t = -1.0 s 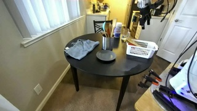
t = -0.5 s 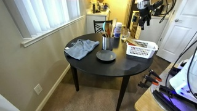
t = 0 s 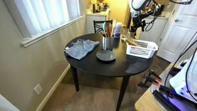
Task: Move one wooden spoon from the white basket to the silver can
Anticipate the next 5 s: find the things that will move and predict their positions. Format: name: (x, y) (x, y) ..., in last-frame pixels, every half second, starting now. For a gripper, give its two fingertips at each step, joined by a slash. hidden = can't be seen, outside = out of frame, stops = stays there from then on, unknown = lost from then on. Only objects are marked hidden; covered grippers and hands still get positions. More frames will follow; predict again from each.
long-handled wooden spoon: (138, 45) (138, 45) (138, 45) (138, 45) (138, 44) (139, 43) (141, 40) (142, 33) (139, 25) (135, 17) (125, 15)
gripper: (143, 31)/(136, 35) (139, 32)/(131, 35) (137, 34)/(128, 36) (135, 36)/(127, 38) (135, 37)/(128, 39) (134, 37)/(131, 38) (135, 34)/(134, 35) (136, 27)/(136, 27) (135, 19)/(134, 20) (132, 8)/(131, 9) (124, 7)/(123, 7)

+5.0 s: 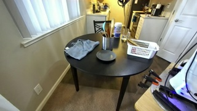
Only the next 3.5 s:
long-handled wooden spoon: (125, 15) (118, 15) (116, 13) (118, 20) (118, 25) (117, 28) (113, 35) (112, 36)
pale wooden spatula: (111, 31) (111, 31) (111, 31) (110, 31) (107, 33) (103, 34) stops
gripper: (124, 7)/(123, 7) (120, 5)/(119, 5) (119, 2)/(118, 2) (121, 11)/(120, 11) (121, 16)/(121, 16) (124, 21)/(120, 19) (129, 19)/(120, 15) (133, 14)/(123, 11)

